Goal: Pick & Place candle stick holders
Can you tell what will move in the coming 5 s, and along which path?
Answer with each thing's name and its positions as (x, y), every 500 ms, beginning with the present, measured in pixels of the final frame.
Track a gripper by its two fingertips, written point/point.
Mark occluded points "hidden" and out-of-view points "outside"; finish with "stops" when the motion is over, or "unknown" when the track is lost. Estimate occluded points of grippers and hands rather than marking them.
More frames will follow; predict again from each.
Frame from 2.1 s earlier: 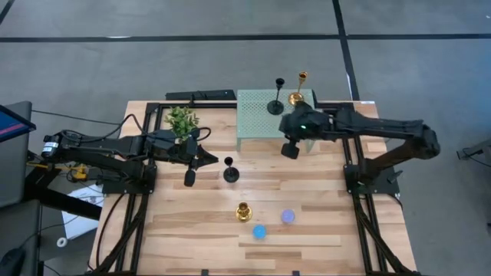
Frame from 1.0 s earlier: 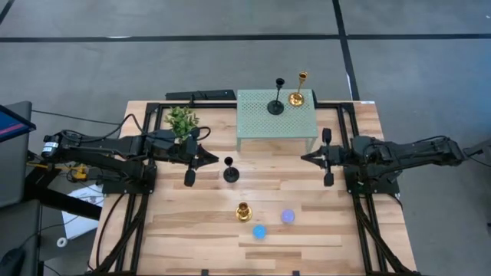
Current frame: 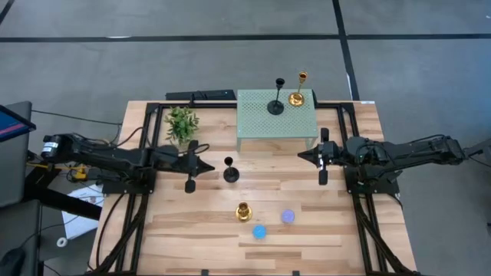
short black candlestick holder: (231, 170) (231, 170) (231, 170) (231, 170) (231, 170) (231, 170) (231, 170) (231, 170) (232, 169) (235, 166) (238, 162)
robot's left gripper: (215, 169)/(215, 169) (211, 171)/(211, 171) (211, 170)/(211, 170) (216, 166)/(216, 174) (229, 168)/(229, 176) (230, 167)/(231, 174) (233, 168)/(233, 174) (233, 171)/(234, 175) (234, 172)/(234, 173) (243, 172)/(243, 172) (240, 164)/(240, 164)
robot's right gripper: (298, 155)/(298, 155) (298, 155)/(298, 155) (298, 155)/(298, 155) (298, 155)/(298, 155) (298, 155)/(298, 155) (298, 155)/(298, 155) (298, 155)/(298, 155) (298, 155)/(298, 155) (298, 155)/(298, 155) (293, 156)/(293, 156) (274, 156)/(274, 156)

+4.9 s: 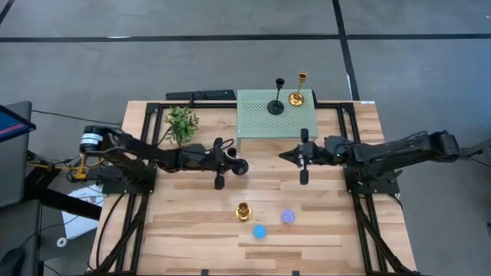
short black candlestick holder: (238, 162) (237, 162) (236, 163) (236, 163) (236, 163) (236, 163) (236, 163) (234, 164) (235, 163) (244, 157) (257, 145)
robot's left gripper: (241, 164)/(241, 165) (240, 164)/(240, 165) (239, 165)/(239, 165) (239, 165)/(239, 166) (239, 165)/(239, 165) (239, 165)/(239, 165) (239, 164)/(239, 165) (239, 165)/(239, 166) (240, 162)/(240, 164) (237, 161)/(237, 164) (227, 163)/(227, 165)
robot's right gripper: (279, 156)/(279, 156) (260, 151)/(260, 151) (241, 157)/(241, 152) (234, 162)/(234, 156) (233, 162)/(233, 157) (233, 160)/(233, 159) (232, 161)/(232, 159) (228, 163)/(228, 162) (231, 159)/(231, 159) (234, 154)/(234, 154) (247, 144)/(247, 144)

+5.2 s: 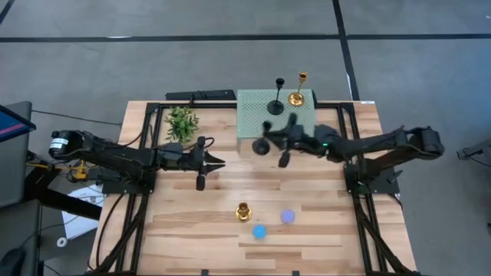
short black candlestick holder: (262, 140) (270, 124) (274, 117) (276, 114) stops
robot's right gripper: (263, 135)/(263, 135) (274, 116)/(274, 116) (274, 109)/(274, 109) (276, 107)/(276, 107) (274, 114)/(276, 111) (288, 126)/(290, 123) (298, 162)/(298, 159) (300, 187)/(300, 184) (295, 205)/(296, 203) (290, 212)/(291, 210) (291, 211)/(292, 210)

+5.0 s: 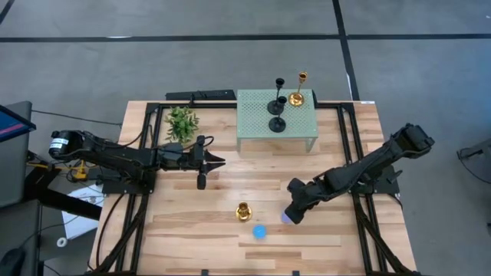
purple candle: (288, 216) (288, 218) (288, 219) (284, 205) (279, 191) (267, 174) (256, 165) (252, 159) (248, 158) (244, 156) (246, 134)
robot's left gripper: (225, 161)/(226, 163) (225, 161)/(226, 163) (225, 161)/(226, 163) (225, 161)/(226, 163) (225, 161)/(226, 163) (226, 167)/(225, 170) (226, 165)/(225, 171) (225, 151)/(226, 153) (225, 157)/(225, 157) (229, 153)/(229, 153) (218, 153)/(218, 153)
robot's right gripper: (291, 211)/(292, 210) (293, 215)/(294, 214) (293, 214)/(293, 214) (293, 209)/(293, 209) (286, 189)/(286, 189) (269, 167)/(269, 167) (264, 162)/(264, 162) (255, 156)/(255, 156) (245, 164)/(245, 164) (242, 155)/(242, 155) (249, 126)/(249, 126)

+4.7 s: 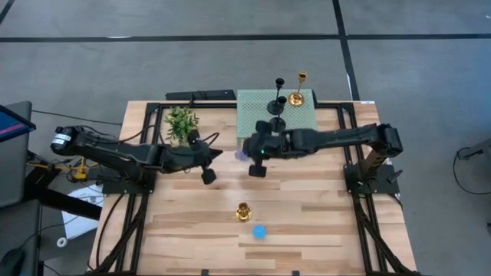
purple candle: (242, 155) (247, 130) (249, 122) (252, 121) (252, 123) stops
robot's right gripper: (246, 148)/(246, 148) (248, 118)/(248, 118) (250, 114)/(250, 114) (254, 112)/(254, 112) (253, 116)/(253, 116) (250, 119)/(250, 119) (252, 117)/(252, 117) (253, 117)/(253, 117) (253, 117)/(253, 117) (254, 120)/(254, 120) (255, 117)/(255, 116)

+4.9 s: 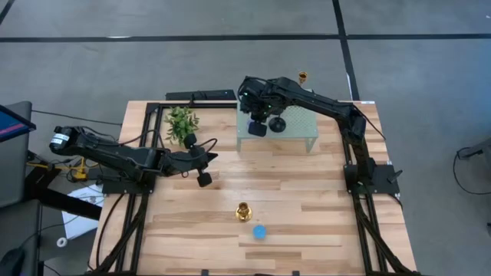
purple candle: (253, 125) (254, 125) (255, 126) (255, 126) (255, 126) (256, 122) (258, 115) (260, 107) stops
robot's right gripper: (254, 117)/(254, 117) (253, 113)/(253, 111) (256, 121)/(256, 121) (254, 130)/(254, 130) (253, 136)/(253, 136) (251, 130)/(251, 130) (253, 120)/(253, 120) (254, 113)/(254, 113) (254, 113)/(254, 113) (258, 137)/(258, 137) (276, 149)/(276, 149)

